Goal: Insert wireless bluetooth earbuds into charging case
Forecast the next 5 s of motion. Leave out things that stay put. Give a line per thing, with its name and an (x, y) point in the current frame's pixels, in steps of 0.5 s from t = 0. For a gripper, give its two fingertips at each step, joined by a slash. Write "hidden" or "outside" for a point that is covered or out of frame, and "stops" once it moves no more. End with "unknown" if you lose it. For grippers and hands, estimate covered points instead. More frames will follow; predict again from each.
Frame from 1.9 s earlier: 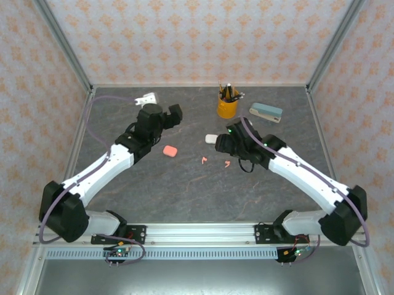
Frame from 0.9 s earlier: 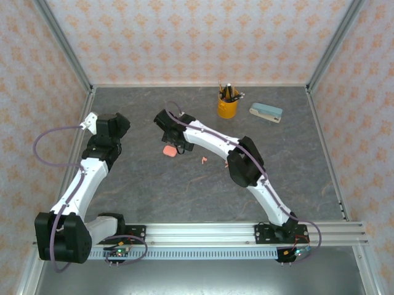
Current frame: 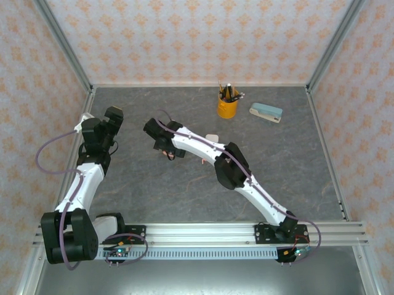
pink earbud charging case: (170, 151) (170, 151) (180, 161) (185, 165) (185, 166) (185, 166) (185, 166) (185, 163) (186, 145) (182, 136) (174, 135)
left gripper: (118, 108)/(117, 114) (118, 109)/(117, 115) (118, 110)/(117, 116) (124, 114)/(123, 119) (128, 120)/(127, 125) (132, 127)/(131, 132) (137, 134)/(135, 139) (147, 139)/(145, 144) (161, 141)/(159, 146) (173, 143)/(170, 148) (172, 139)/(168, 145)
right gripper: (161, 150)/(177, 154) (162, 151)/(177, 154) (172, 161)/(188, 161) (176, 166)/(193, 165) (177, 166)/(193, 166) (177, 166)/(192, 167) (177, 165)/(192, 167) (178, 161)/(192, 164) (179, 141)/(193, 148) (176, 132)/(189, 140) (176, 131)/(188, 139)

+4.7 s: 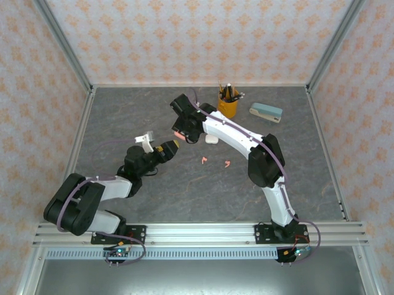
pink earbud charging case: (180, 134) (168, 135) (155, 136) (145, 137) (146, 137) (160, 142) (173, 148) (176, 150) (177, 150) (177, 151) hidden
left gripper: (177, 143)/(174, 148) (167, 136)/(164, 142) (157, 129)/(154, 136) (149, 121)/(146, 130) (157, 123)/(149, 132) (174, 131)/(162, 139) (165, 129)/(157, 138) (147, 127)/(142, 136) (141, 129)/(137, 138) stops
right gripper: (175, 130)/(187, 138) (177, 131)/(189, 139) (179, 133)/(191, 141) (182, 135)/(194, 143) (184, 133)/(197, 140) (189, 134)/(201, 141) (191, 141)/(204, 148) (180, 149)/(195, 150) (169, 154)/(185, 149) (171, 157)/(186, 151) (174, 158)/(187, 154)

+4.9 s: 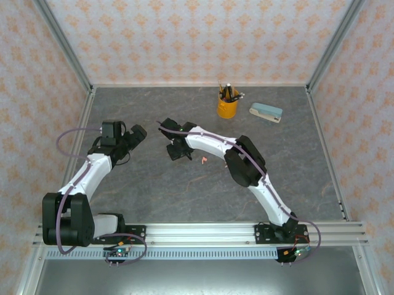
pink earbud charging case: hidden hidden (185, 164) (185, 164) (184, 166) (183, 168) (182, 171) stops
right gripper: (174, 158)/(187, 153) (174, 157)/(188, 156) (173, 157)/(189, 159) (173, 155)/(190, 157) (170, 157)/(188, 158) (168, 160)/(186, 161) (168, 162)/(188, 162) (169, 171)/(190, 170) (171, 172)/(189, 171) stops

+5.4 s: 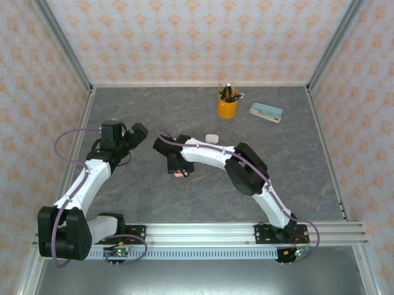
pink earbud charging case: (181, 172) (188, 161) (181, 153) (179, 149) (177, 150) (172, 158) (172, 164) (172, 164) (172, 164) (177, 166) (184, 168)
left gripper: (145, 126)/(140, 135) (148, 133)/(143, 141) (157, 141)/(151, 149) (156, 141)/(150, 150) (150, 137)/(145, 147) (147, 135)/(143, 144) (137, 131)/(132, 140) stops
right gripper: (174, 173)/(189, 171) (180, 159)/(196, 162) (177, 143)/(191, 149) (172, 138)/(187, 144) (169, 145)/(184, 146) (166, 157)/(181, 155) (167, 166)/(181, 160) (165, 170)/(179, 161) (165, 170)/(179, 161) (170, 170)/(184, 163) (177, 171)/(191, 168)

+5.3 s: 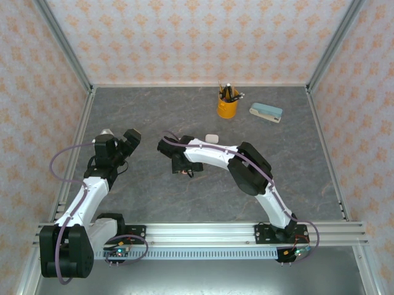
pink earbud charging case: (185, 169) (186, 169) (187, 169) (189, 163) (192, 157) (188, 148) (182, 139) (181, 138) stops
left gripper: (138, 131)/(134, 140) (138, 131)/(134, 140) (138, 131)/(134, 140) (145, 140)/(140, 149) (153, 148)/(147, 157) (164, 151)/(157, 159) (177, 152)/(168, 160) (181, 141)/(172, 149) (181, 138)/(174, 147) (181, 137)/(175, 145) (180, 137)/(178, 140)
right gripper: (177, 171)/(193, 170) (178, 171)/(194, 169) (179, 170)/(194, 169) (182, 163)/(197, 164) (185, 156)/(200, 158) (181, 146)/(195, 151) (175, 135)/(188, 142) (174, 134)/(188, 141) (174, 133)/(187, 141) (174, 133)/(187, 141) (171, 130)/(187, 140)

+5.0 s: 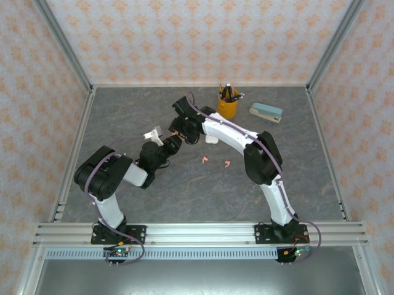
pink earbud charging case: (179, 136) (182, 135) (186, 139) (190, 143) (191, 144) (191, 143) (187, 136) (185, 126) (190, 126) (192, 132) (191, 141)
left gripper: (180, 137)/(178, 140) (183, 136)/(182, 139) (187, 141)/(185, 143) (191, 145)/(188, 147) (192, 146)/(190, 147) (192, 146)/(190, 147) (188, 139)/(186, 141) (186, 128)/(184, 132) (190, 128)/(188, 131) (192, 127)/(189, 132) (192, 125)/(188, 133)
right gripper: (171, 130)/(187, 140) (187, 117)/(201, 127) (191, 128)/(202, 136) (194, 139)/(203, 145) (195, 142)/(204, 147) (202, 140)/(211, 147) (206, 131)/(216, 143) (205, 120)/(206, 133) (200, 121)/(200, 133) (197, 122)/(196, 132) (197, 124)/(196, 131)

